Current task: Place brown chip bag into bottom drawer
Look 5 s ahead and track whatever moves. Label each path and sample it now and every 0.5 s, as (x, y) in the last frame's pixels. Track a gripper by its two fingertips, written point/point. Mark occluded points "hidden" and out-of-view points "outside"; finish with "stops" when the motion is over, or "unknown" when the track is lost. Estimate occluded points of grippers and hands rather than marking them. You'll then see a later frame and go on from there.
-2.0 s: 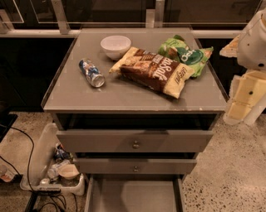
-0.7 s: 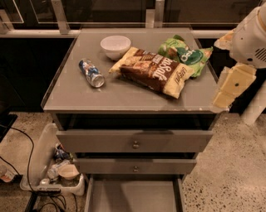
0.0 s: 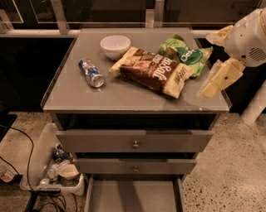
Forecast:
robot gripper: (201, 98)/(207, 38) (196, 98)/(202, 39) (184, 98)/(190, 43) (170, 98)/(175, 49) (162, 97)/(168, 51) (156, 94)/(164, 51) (151, 92)/(160, 52) (149, 90)/(157, 55) (147, 87)/(154, 59) (146, 84)/(152, 63) (146, 80)/(150, 66)

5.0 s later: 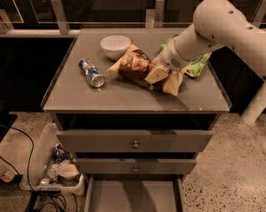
brown chip bag: (150, 71) (150, 70) (151, 70) (155, 70) (161, 71) (167, 72) (175, 82) (185, 96) (184, 103) (176, 137) (164, 164)
robot gripper: (146, 80)/(150, 66) (147, 76)/(150, 70) (149, 76)/(152, 69) (154, 76)/(157, 69) (161, 75)/(164, 69) (168, 75)/(171, 69) (176, 85)/(180, 79) (186, 100)/(189, 94) (185, 108)/(187, 102) (182, 144)/(185, 134) (171, 174)/(173, 162)

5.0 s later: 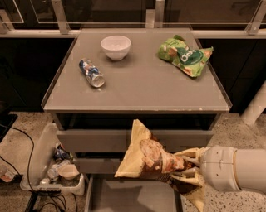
brown chip bag: (164, 164) (163, 165) (163, 168) (164, 172) (165, 178) (166, 182) (167, 183) (164, 185) (165, 187) (165, 190) (164, 194)
robot gripper: (171, 174)/(173, 162) (170, 175)/(172, 163) (169, 178)/(171, 166) (169, 183)/(171, 171) (168, 188)/(170, 178) (168, 191)/(170, 182) (169, 192)/(170, 183) (167, 193)/(168, 185) (166, 195)/(167, 187) (165, 197)/(166, 189) (164, 200)/(165, 192)

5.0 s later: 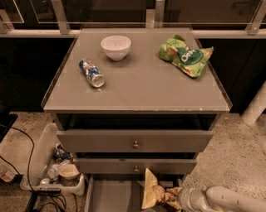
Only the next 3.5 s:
brown chip bag: (164, 194) (158, 194) (151, 195) (150, 193) (149, 194) stops
robot gripper: (164, 200)/(165, 192) (158, 200)/(159, 193) (153, 200)/(154, 193) (151, 199)/(152, 192) (150, 199)/(152, 192) (150, 200)/(153, 190) (150, 204)/(156, 185) (151, 210)/(160, 178)

